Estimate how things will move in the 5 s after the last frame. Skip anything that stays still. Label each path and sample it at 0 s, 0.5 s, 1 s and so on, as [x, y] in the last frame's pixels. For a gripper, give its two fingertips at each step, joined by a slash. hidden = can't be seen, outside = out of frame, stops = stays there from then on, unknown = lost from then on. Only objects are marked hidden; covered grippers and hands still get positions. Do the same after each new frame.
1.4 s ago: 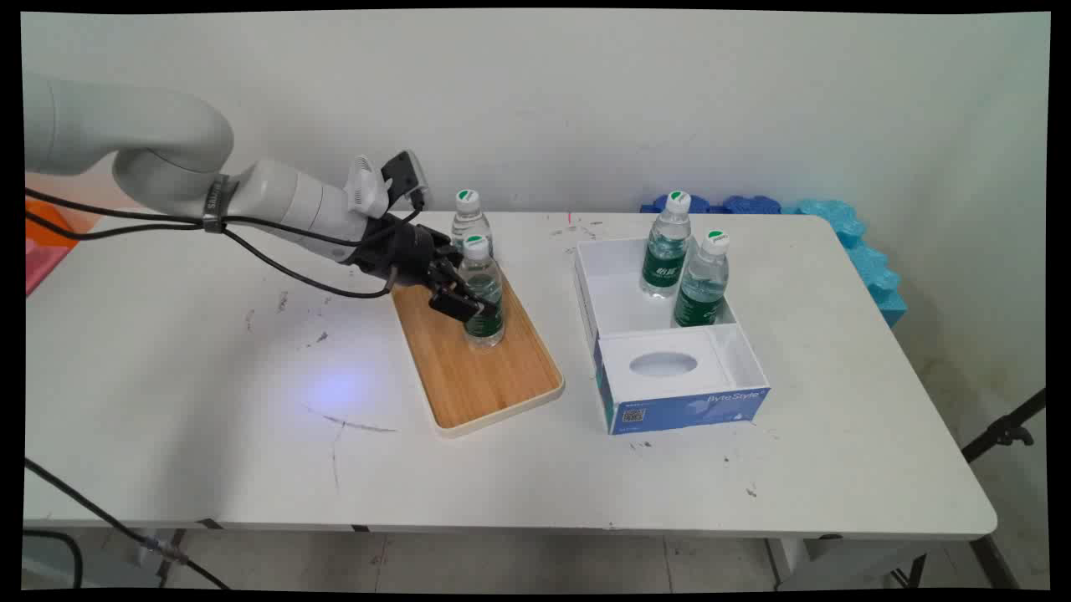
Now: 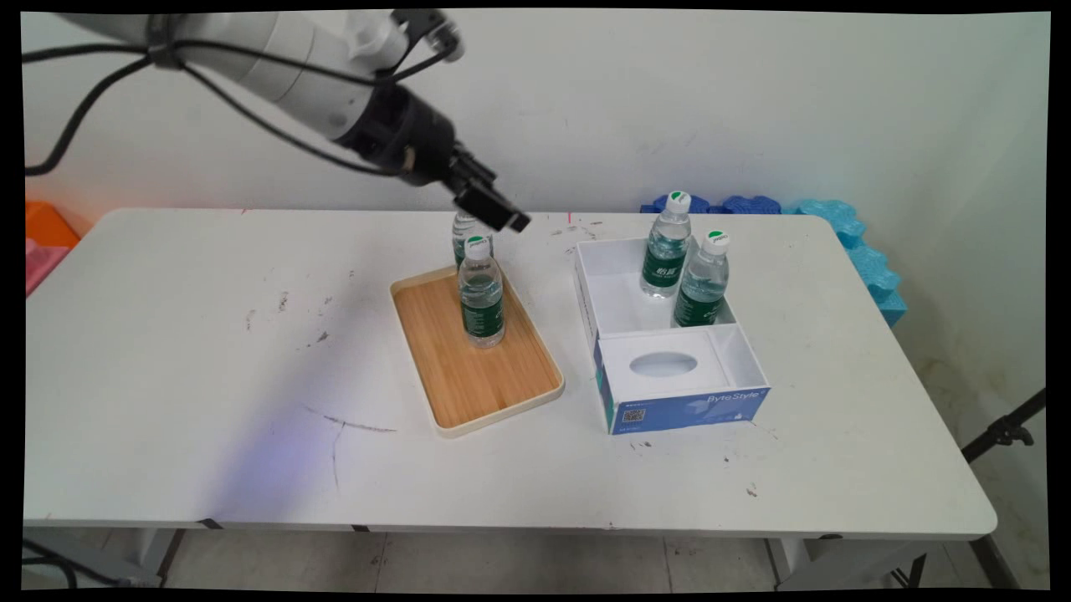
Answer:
water bottle with green label: [703, 289] [703, 289] [703, 289] [703, 289] [703, 289] [704, 282] [706, 273] [708, 263] [683, 223] [612, 244] [546, 274]
robot gripper: [504, 227]/[525, 221] [568, 240]/[587, 231] [632, 253]/[648, 241] [680, 277]/[691, 260] [704, 296]/[713, 274] [712, 294]/[721, 270] [715, 283]/[724, 260] [718, 273]/[728, 250] [694, 235]/[707, 213] [621, 256]/[633, 232] [554, 287]/[563, 259]

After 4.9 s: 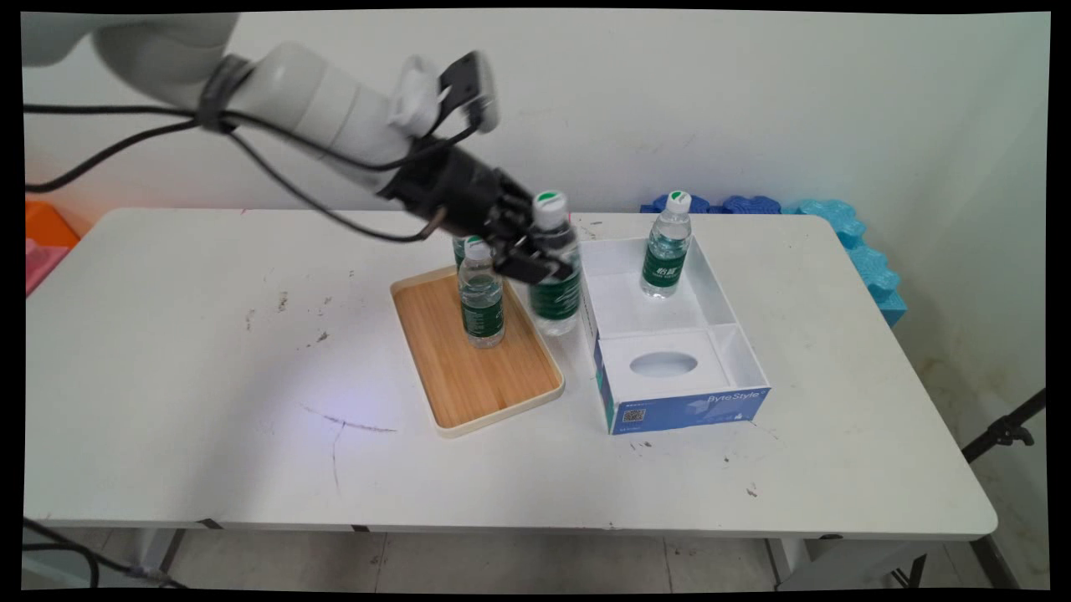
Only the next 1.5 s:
water bottle with green label: [554, 266] [523, 296] [497, 324] [512, 333]
robot gripper: [562, 279]/[572, 252] [532, 307]/[537, 278] [508, 333]/[509, 302] [522, 343]/[524, 313]

